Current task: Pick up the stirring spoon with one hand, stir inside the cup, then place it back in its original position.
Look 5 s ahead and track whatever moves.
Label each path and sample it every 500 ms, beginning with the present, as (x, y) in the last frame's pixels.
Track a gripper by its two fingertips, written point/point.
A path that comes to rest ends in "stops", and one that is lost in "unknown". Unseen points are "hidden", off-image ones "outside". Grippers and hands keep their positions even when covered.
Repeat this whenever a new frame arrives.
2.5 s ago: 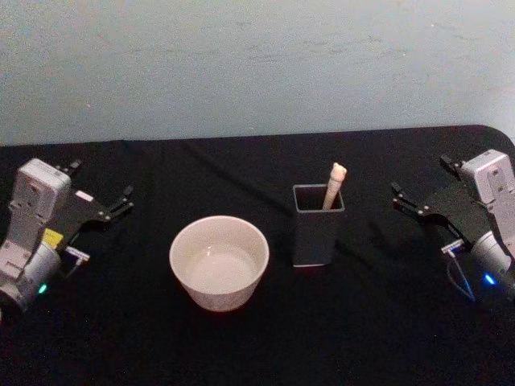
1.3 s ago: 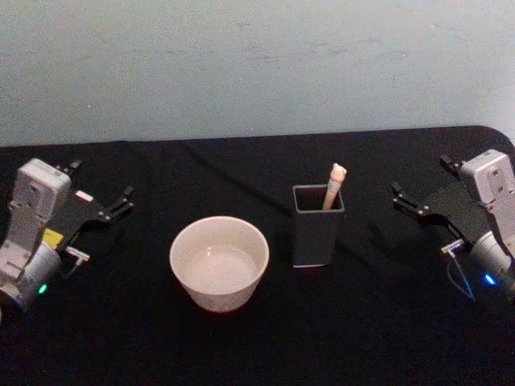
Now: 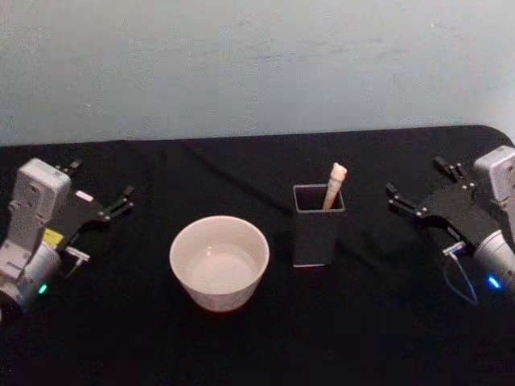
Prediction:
metal spoon with cream handle: (327, 207) (327, 207) (327, 207) (327, 207) (327, 207) (327, 207) (328, 206) (329, 201) (328, 186) (328, 155) (318, 131)
robot's right gripper: (393, 188)/(438, 163) (359, 202)/(397, 180) (323, 188)/(360, 167) (309, 180)/(345, 159) (309, 179)/(346, 159) (315, 175)/(339, 162) (324, 171)/(333, 167) (324, 171)/(332, 166) (323, 149)/(332, 143) (326, 112)/(335, 105) (320, 80)/(329, 72)

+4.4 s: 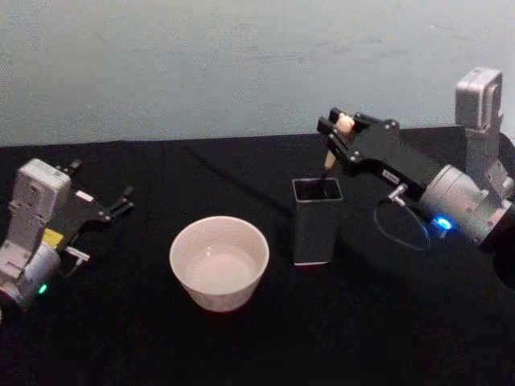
metal spoon with cream handle: (329, 162) (326, 125) (288, 151) (249, 176) (228, 202) (223, 219) (227, 220) (245, 230) (238, 231) (224, 228) (227, 230)
robot's right gripper: (325, 122)/(334, 115) (325, 82)/(334, 75) (280, 90)/(288, 83) (233, 129)/(241, 121) (214, 173)/(221, 164) (209, 188)/(216, 179) (211, 192)/(218, 183) (232, 198)/(238, 188) (219, 227)/(225, 215) (199, 208)/(205, 197) (212, 194)/(219, 184)

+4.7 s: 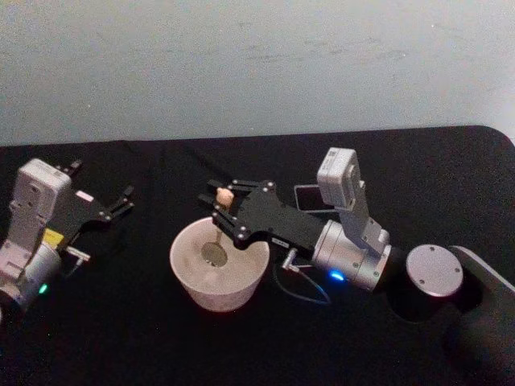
metal spoon with cream handle: (219, 228) (232, 232) (246, 236) (235, 251) (213, 245) (216, 235) (227, 227) (241, 232) (231, 253) (212, 243) (220, 229)
robot's right gripper: (204, 197)/(211, 187) (216, 194)/(223, 184) (234, 203)/(241, 193) (218, 230)/(224, 218) (193, 221)/(199, 210) (203, 202)/(210, 192) (211, 198)/(218, 188) (228, 205)/(235, 195) (212, 237)/(218, 225) (190, 218)/(196, 207) (201, 197)/(208, 187)

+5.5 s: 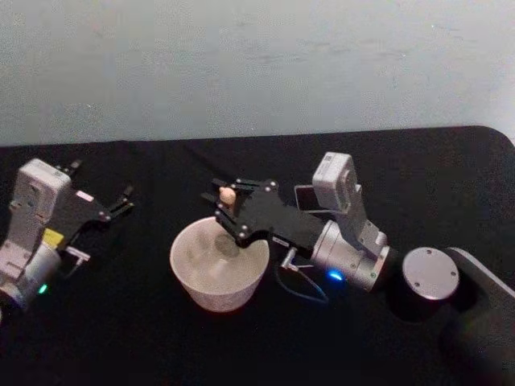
metal spoon with cream handle: (227, 223) (243, 237) (216, 256) (219, 234) (226, 210) (239, 184) (260, 159) (307, 142) (326, 154) (329, 176) (328, 197)
robot's right gripper: (209, 196)/(216, 186) (225, 211)/(231, 201) (197, 230)/(203, 219) (190, 202)/(197, 192) (204, 194)/(212, 184) (212, 177)/(219, 167) (252, 115)/(260, 105) (302, 99)/(310, 89) (322, 115)/(330, 106) (323, 139)/(331, 132) (323, 160)/(331, 155)

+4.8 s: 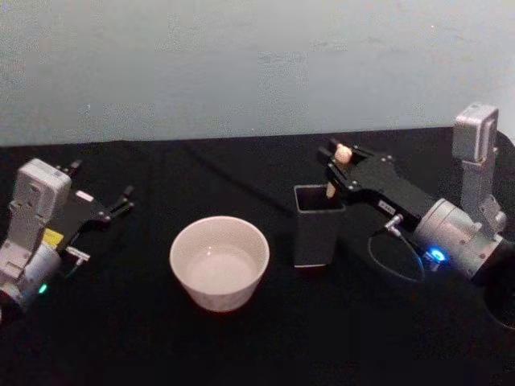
metal spoon with cream handle: (330, 191) (324, 207) (323, 209) (324, 211) (329, 211) (328, 208) stops
robot's right gripper: (324, 153)/(332, 147) (319, 169)/(328, 164) (316, 176)/(325, 171) (316, 176)/(325, 171) (306, 180)/(331, 164) (302, 182)/(339, 159) (363, 107)/(410, 93) (358, 176)/(402, 162) (355, 186)/(397, 171) stops

